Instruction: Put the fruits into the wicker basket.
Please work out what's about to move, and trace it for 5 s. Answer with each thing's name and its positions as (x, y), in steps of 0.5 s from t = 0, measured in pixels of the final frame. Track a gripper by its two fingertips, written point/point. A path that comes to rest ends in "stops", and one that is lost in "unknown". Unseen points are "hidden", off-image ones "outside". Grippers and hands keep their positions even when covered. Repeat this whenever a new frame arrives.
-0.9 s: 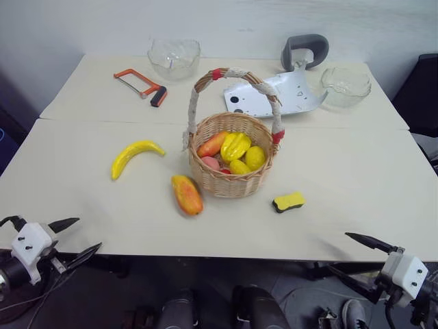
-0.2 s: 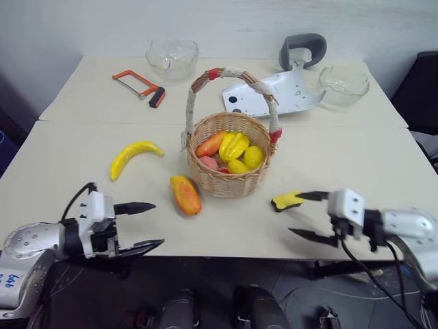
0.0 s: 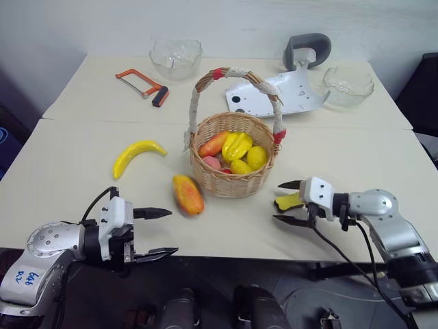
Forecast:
yellow and black eraser: (289, 202) (298, 217) (363, 189) (365, 182) (366, 180) (375, 187) (368, 183) (365, 181) (370, 184) stops
yellow banana: (136, 153) (139, 153) (133, 154) (131, 155) (131, 155) (139, 152) (132, 154) (127, 153) (184, 138) (240, 125) (226, 139)
left gripper: (172, 212)/(179, 249) (175, 215)/(181, 252) (194, 186)/(201, 224) (180, 181)/(189, 217) (83, 202)/(103, 219) (35, 201)/(61, 201) (110, 169)/(123, 165) (119, 160)/(126, 157) (171, 147)/(178, 144) (226, 136)/(234, 132) (162, 147)/(170, 168)
right gripper: (278, 186)/(272, 216) (292, 209)/(286, 223) (366, 184)/(352, 190) (376, 166)/(353, 181) (320, 174)/(301, 204) (269, 175)/(250, 214) (271, 160)/(250, 196) (274, 168)/(252, 202) (286, 168)/(262, 200) (299, 163)/(272, 195) (294, 164)/(269, 198)

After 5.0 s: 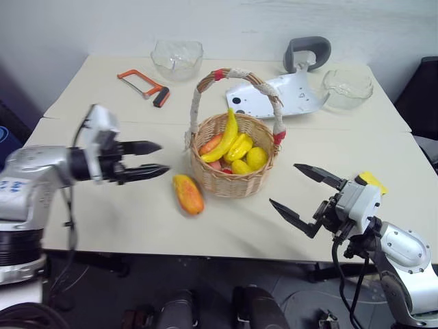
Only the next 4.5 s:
yellow and black eraser: (371, 184) (377, 188) (379, 191) (380, 191) (382, 193) (376, 188) (372, 184) hidden hidden (372, 182)
yellow banana: (226, 139) (231, 138) (234, 139) (234, 140) (235, 140) (231, 140) (226, 140) (232, 140) (281, 124) (330, 126)
orange-yellow mango: (188, 195) (193, 193) (197, 193) (198, 192) (177, 165) (226, 156) (238, 161) (237, 164) (274, 150) (318, 143)
wicker basket: (233, 147) (239, 147) (242, 148) (242, 149) (243, 149) (238, 148) (233, 147) (237, 148) (285, 131) (328, 132)
left gripper: (162, 147)/(170, 168) (97, 191)/(111, 206) (154, 192)/(164, 195) (198, 194)/(204, 187) (172, 159)/(177, 176) (219, 136)/(230, 153) (172, 141)/(180, 168) (162, 154)/(169, 184) (173, 156)/(178, 185) (185, 150)/(188, 179)
right gripper: (294, 164)/(269, 198) (280, 186)/(264, 225) (282, 189)/(265, 227) (284, 191)/(266, 228) (294, 190)/(273, 225) (307, 180)/(283, 210) (297, 126)/(277, 149) (270, 138)/(264, 147) (312, 135)/(306, 141) (355, 133)/(349, 137)

